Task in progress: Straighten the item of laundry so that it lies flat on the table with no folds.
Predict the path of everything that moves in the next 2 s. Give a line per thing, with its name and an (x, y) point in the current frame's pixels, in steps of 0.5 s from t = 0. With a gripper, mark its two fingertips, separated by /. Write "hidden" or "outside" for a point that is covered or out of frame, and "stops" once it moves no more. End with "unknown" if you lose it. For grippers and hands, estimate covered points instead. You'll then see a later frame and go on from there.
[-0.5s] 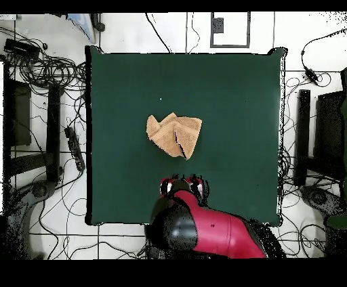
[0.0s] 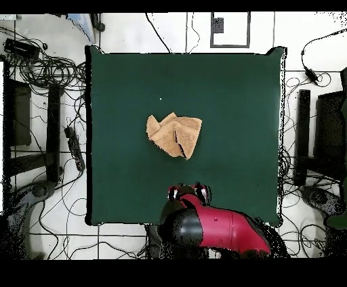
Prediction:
gripper: (184, 185)/(196, 185) (165, 184)/(176, 182) (160, 175)/(171, 173) (163, 157)/(174, 155) (168, 143)/(179, 141)

